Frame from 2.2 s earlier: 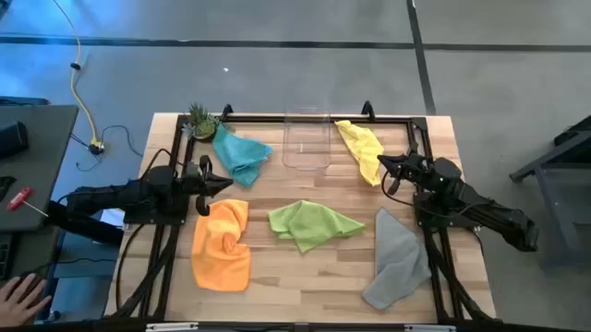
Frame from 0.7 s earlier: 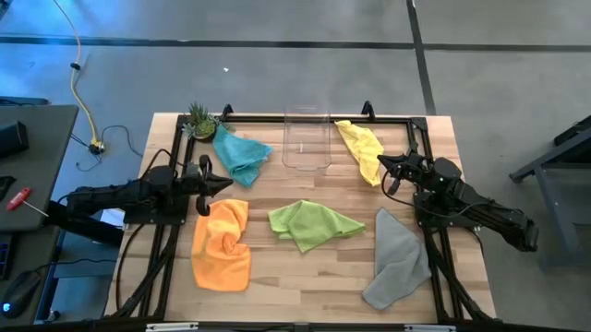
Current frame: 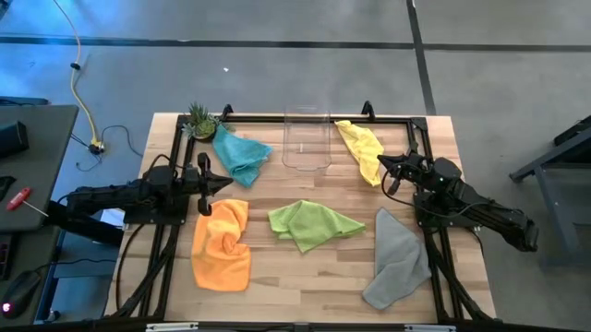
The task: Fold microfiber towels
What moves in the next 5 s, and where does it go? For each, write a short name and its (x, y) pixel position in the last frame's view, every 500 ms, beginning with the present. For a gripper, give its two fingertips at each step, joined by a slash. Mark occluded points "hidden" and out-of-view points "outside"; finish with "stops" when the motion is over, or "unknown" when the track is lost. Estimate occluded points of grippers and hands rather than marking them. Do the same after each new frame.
robot's left gripper: (233, 181)/(233, 181) (233, 181)/(233, 181) (233, 180)/(233, 180) (233, 178)/(233, 178) (233, 179)/(233, 179) (233, 179)/(233, 179) (233, 180)/(233, 180) (233, 181)/(233, 181) (233, 183)/(233, 183) (233, 195)/(233, 196) (239, 199)/(238, 204)
robot's right gripper: (377, 156)/(377, 156) (378, 153)/(378, 153) (391, 150)/(391, 150) (351, 160)/(351, 160) (326, 199)/(326, 199) (306, 246)/(306, 242) (302, 260)/(302, 251) (306, 244)/(306, 243) (305, 238)/(305, 238) (307, 228)/(307, 228) (310, 221)/(310, 221)

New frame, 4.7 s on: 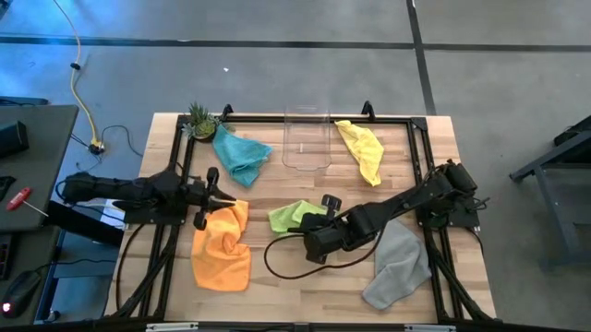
robot's left gripper: (236, 201)/(236, 205) (239, 199)/(238, 203) (239, 200)/(238, 202) (239, 200)/(238, 202) (241, 211)/(241, 211) (257, 216)/(256, 221) (279, 225)/(277, 234) (284, 229)/(283, 232) (284, 206)/(284, 206) (276, 237)/(276, 239) (270, 239)/(268, 248)
robot's right gripper: (308, 225)/(308, 225) (308, 213)/(308, 213) (334, 193)/(334, 193) (349, 190)/(352, 186) (331, 209)/(331, 208) (321, 214)/(322, 214) (321, 214)/(321, 214) (321, 216)/(321, 216) (330, 218)/(330, 218) (329, 228)/(329, 228) (327, 230)/(327, 230)

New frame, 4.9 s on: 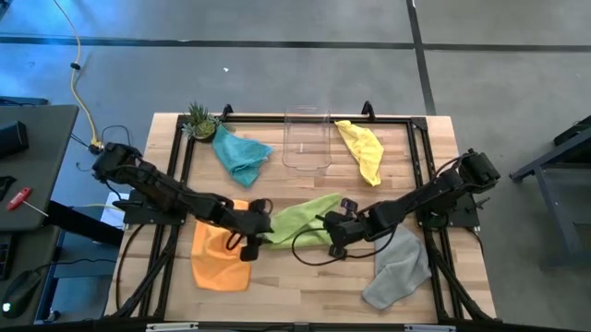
green microfiber towel: (310, 224) (310, 224) (310, 224) (307, 219) (307, 211) (307, 212) (307, 212) (307, 212) (308, 213) (305, 219) (303, 226)
robot's left gripper: (272, 235)/(271, 243) (276, 238)/(274, 246) (281, 229)/(281, 229) (272, 190)/(272, 190) (265, 182)/(265, 183) (272, 204)/(273, 212) (285, 207)/(285, 216) (289, 204)/(288, 213) (283, 213)/(282, 216) (281, 223)/(281, 223) (278, 229)/(275, 237)
robot's right gripper: (327, 230)/(327, 230) (325, 230)/(325, 230) (327, 229)/(327, 229) (330, 224)/(330, 224) (331, 220)/(331, 220) (336, 222)/(336, 222) (331, 222)/(331, 222) (330, 223)/(330, 223) (330, 224)/(330, 224) (333, 220)/(333, 220) (320, 212)/(320, 212)

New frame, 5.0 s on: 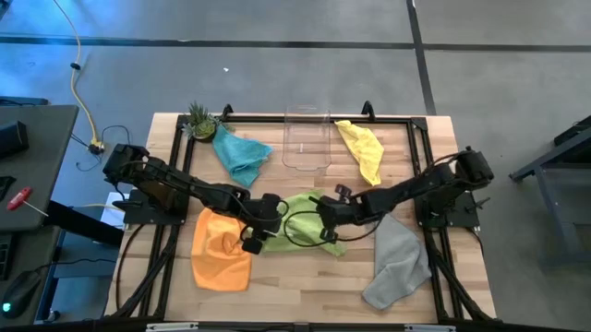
green microfiber towel: (303, 226) (302, 226) (306, 220) (312, 217) (314, 217) (314, 217) (313, 218) (312, 221) stops
robot's left gripper: (278, 229)/(275, 237) (272, 234)/(270, 241) (266, 222)/(265, 226) (280, 222)/(279, 229) (289, 214)/(287, 224) (287, 217)/(287, 219) (282, 233)/(282, 233) (263, 253)/(263, 253) (253, 264)/(251, 271) (279, 237)/(279, 239) (286, 207)/(286, 207)
robot's right gripper: (320, 212)/(320, 212) (319, 200)/(319, 200) (339, 198)/(339, 198) (342, 205)/(342, 205) (338, 206)/(338, 206) (338, 205)/(338, 205) (343, 202)/(343, 202) (347, 201)/(347, 201) (353, 198)/(353, 198) (339, 210)/(339, 210) (341, 224)/(341, 224)

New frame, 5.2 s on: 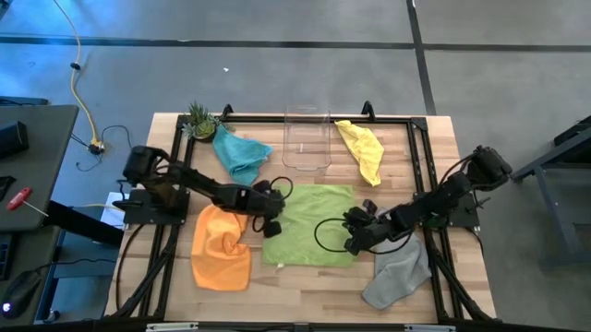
robot's left gripper: (281, 211)/(281, 211) (282, 220)/(282, 220) (290, 226)/(290, 226) (297, 213)/(297, 213) (302, 211)/(302, 211) (287, 226)/(287, 226) (284, 238)/(284, 238) (274, 258)/(274, 258) stops
robot's right gripper: (343, 225)/(343, 225) (341, 227)/(341, 227) (338, 222)/(338, 222) (338, 223)/(338, 223) (332, 221)/(332, 221) (329, 221)/(329, 221) (321, 235)/(321, 235) (321, 245)/(321, 245) (325, 259)/(325, 259) (328, 261)/(328, 261) (346, 265)/(346, 260)

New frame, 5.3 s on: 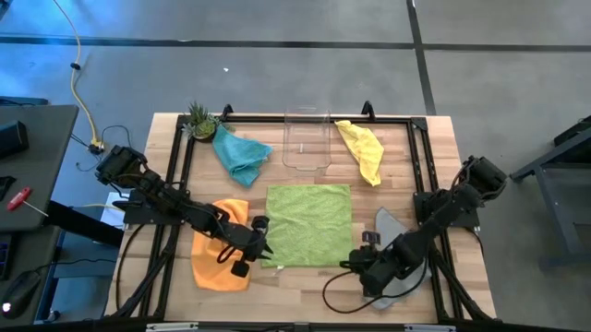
robot's left gripper: (272, 254)/(270, 259) (268, 260)/(264, 268) (267, 261)/(263, 269) (261, 264)/(257, 271) (262, 261)/(258, 269) (265, 264)/(261, 272) (264, 259)/(261, 267) (264, 259)/(264, 260) stops
robot's right gripper: (357, 272)/(357, 262) (351, 273)/(350, 262) (348, 269)/(347, 263) (345, 264)/(345, 264) (343, 265)/(343, 265) (342, 265)/(342, 264) (341, 266)/(341, 265) (340, 266)/(340, 264) (343, 268)/(344, 255) (344, 271)/(344, 261) (345, 267)/(345, 266)

